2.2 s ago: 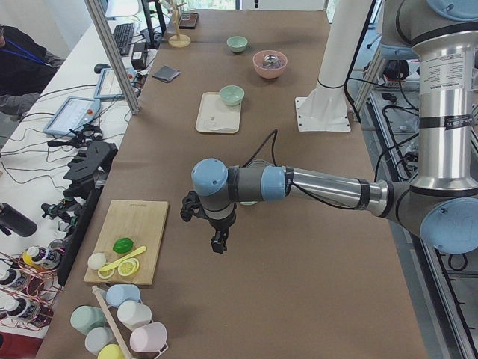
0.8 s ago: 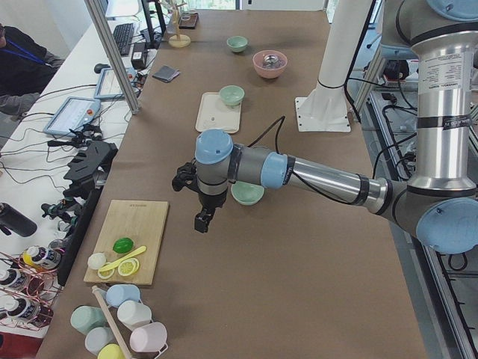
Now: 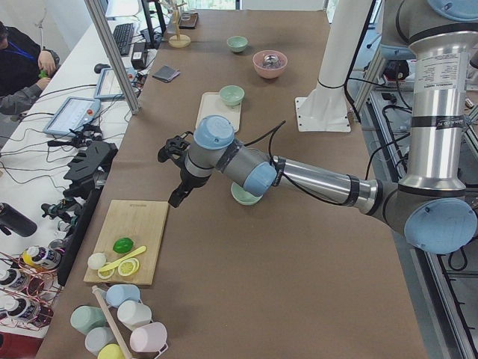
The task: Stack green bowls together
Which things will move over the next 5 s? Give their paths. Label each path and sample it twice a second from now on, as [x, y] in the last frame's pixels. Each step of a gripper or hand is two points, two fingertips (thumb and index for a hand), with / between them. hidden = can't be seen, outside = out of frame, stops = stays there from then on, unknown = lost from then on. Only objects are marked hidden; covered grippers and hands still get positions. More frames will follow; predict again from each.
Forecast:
green bowl: [247, 192] [247, 192] [247, 192] [247, 192] [247, 192] [247, 192] [247, 192] [246, 193] [243, 183] [240, 169] [237, 154]
hand on the left: [46, 78]/[50, 79] [42, 75]/[47, 77] [40, 72]/[45, 75] [39, 72]/[44, 74] [39, 71]/[44, 75] [39, 72]/[45, 76] [38, 72]/[43, 75] [35, 70]/[40, 72] stops
robot's left gripper: [176, 205]/[194, 186] [187, 195]/[203, 176] [209, 195]/[219, 175] [227, 204]/[235, 185] [235, 207]/[242, 192] [239, 203]/[242, 197] [240, 205]/[242, 200] [240, 206]/[241, 202] [241, 203]/[241, 202] [239, 192]/[240, 191] [231, 160]/[231, 159]

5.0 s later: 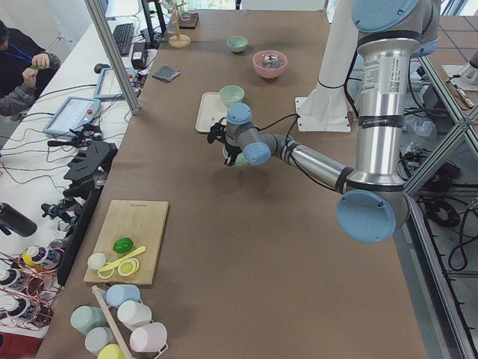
green bowl: [237, 155] [235, 106] [234, 91] [232, 84] [232, 89] [232, 93] [233, 92] [233, 92] hidden hidden hidden
green-handled reacher tool: [48, 51] [48, 51] [48, 51] [48, 51] [48, 51] [48, 51] [48, 50] [47, 47] [40, 39] [31, 29] [32, 24]
robot's left gripper: [231, 160]/[231, 160] [232, 119]/[232, 118] [234, 95]/[234, 95] [229, 91]/[229, 91] [228, 97]/[228, 97] [231, 103]/[232, 102] [233, 102]/[233, 102] [233, 103]/[233, 100] [231, 99]/[233, 87] [225, 113]/[231, 99] [202, 156]/[216, 142]

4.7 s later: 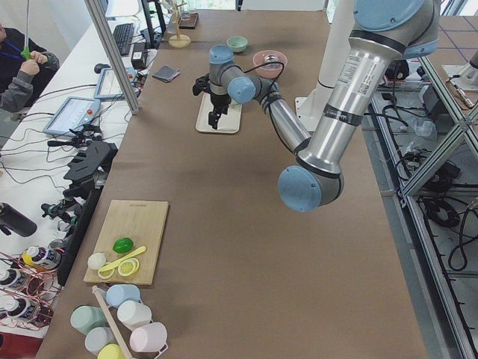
green bowl: [238, 44] [238, 44] [238, 44] [238, 44] [238, 44] [238, 44] [238, 44] [235, 43] [231, 41] [225, 38] [218, 33]
green-handled reacher tool: [27, 24] [37, 24] [39, 26] [27, 31] [25, 33] [30, 31] [37, 29] stops
hand on the left: [33, 60]/[38, 64] [32, 60]/[36, 65] [32, 62]/[37, 67] [37, 66]/[43, 71] [39, 67]/[45, 73] [36, 66]/[41, 72] [31, 65]/[36, 69] [30, 66]/[36, 69] stops
hand on the right: [31, 55]/[37, 60] [30, 57]/[36, 62] [31, 58]/[36, 64] [34, 58]/[38, 64] [32, 47]/[40, 50] [32, 38]/[36, 37] [35, 31]/[30, 27] [35, 32]/[27, 28] [34, 34]/[26, 30] stops
robot's left gripper: [216, 128]/[225, 115] [195, 185]/[211, 169] [194, 229]/[212, 210] [202, 233]/[219, 212] [204, 234]/[221, 213] stops
robot's right gripper: [238, 11]/[239, 5] [239, 14]/[239, 9] [238, 21]/[238, 15] [237, 29]/[238, 23] [237, 36]/[238, 30] [238, 38]/[238, 33] [238, 38]/[238, 35] [237, 38]/[237, 37] [233, 37]/[233, 37] [223, 31]/[223, 30] [217, 25]/[217, 25]

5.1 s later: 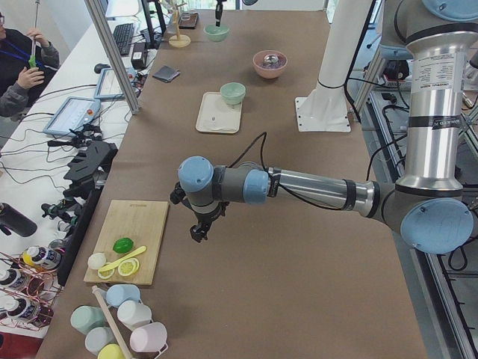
green bowl: [217, 32] [220, 54] [224, 68] [229, 78] [232, 86] stops
robot's left gripper: [205, 237]/[222, 216] [205, 238]/[222, 217] [206, 239]/[222, 218] [206, 240]/[222, 219] [207, 241]/[223, 219] [209, 241]/[225, 219] [210, 241]/[226, 220] [210, 241]/[226, 219] [210, 241]/[226, 219] [211, 243]/[227, 221] [216, 252]/[230, 229]
robot's right gripper: [217, 27]/[217, 27] [221, 49]/[222, 48] [231, 67]/[231, 67] [237, 77]/[237, 76] [237, 79]/[237, 79] [237, 81]/[237, 81] [238, 82]/[238, 82] [238, 83]/[238, 82] [235, 83]/[237, 80] [226, 75]/[231, 68] [219, 65]/[224, 56]

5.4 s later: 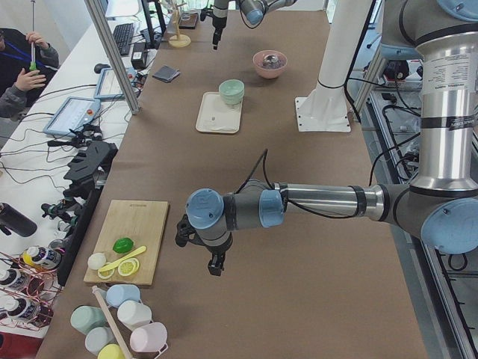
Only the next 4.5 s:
hand on the left: [23, 69]/[39, 71] [24, 69]/[40, 72] [24, 69]/[40, 72] [25, 70]/[41, 73] [26, 70]/[41, 73] [27, 71]/[41, 73] [28, 72]/[42, 74] [31, 73]/[43, 75] stops
robot's left gripper: [220, 268]/[228, 240] [222, 264]/[224, 235] [219, 256]/[222, 228] [218, 251]/[221, 223] [218, 250]/[221, 222] [217, 250]/[221, 222] [215, 249]/[219, 221] stops
robot's right gripper: [215, 50]/[218, 42] [218, 27]/[219, 18] [231, 8]/[230, 1] [241, 8]/[241, 0] stops

